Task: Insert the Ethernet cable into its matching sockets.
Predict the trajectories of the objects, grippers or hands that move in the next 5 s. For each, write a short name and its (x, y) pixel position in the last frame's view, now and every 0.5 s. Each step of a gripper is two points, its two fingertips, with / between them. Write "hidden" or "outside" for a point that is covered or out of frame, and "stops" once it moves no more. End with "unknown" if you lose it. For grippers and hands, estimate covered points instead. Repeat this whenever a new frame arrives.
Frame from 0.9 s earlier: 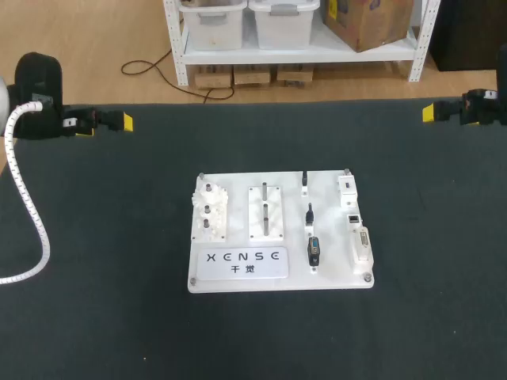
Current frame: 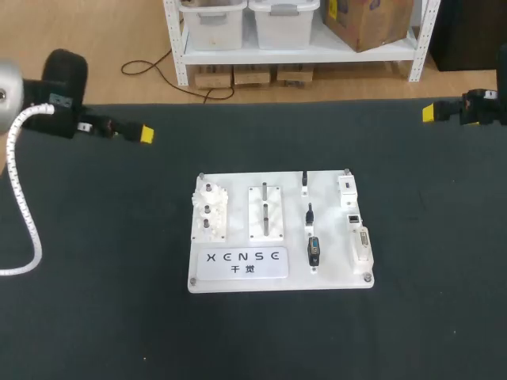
robot's left gripper: (116, 131)/(149, 137) (153, 153)/(169, 177) (175, 170)/(177, 205) (206, 189)/(208, 227) (224, 188)/(225, 225) stops
robot's right gripper: (426, 118)/(461, 120) (426, 117)/(461, 120) (426, 118)/(461, 120) (426, 117)/(461, 120) (426, 117)/(461, 120) (426, 117)/(461, 120) (366, 139)/(403, 142) (312, 165)/(356, 167) (289, 204)/(339, 203) (288, 216)/(337, 211) (301, 219)/(323, 216)

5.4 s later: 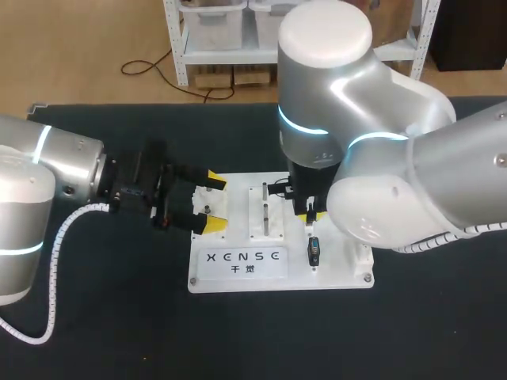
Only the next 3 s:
black Ethernet plug: (311, 215) (311, 209) (331, 205) (345, 206) (356, 207) stops
robot's right gripper: (308, 218)/(315, 217) (308, 211)/(315, 210) (329, 208)/(336, 207) (349, 208)/(357, 208) stops

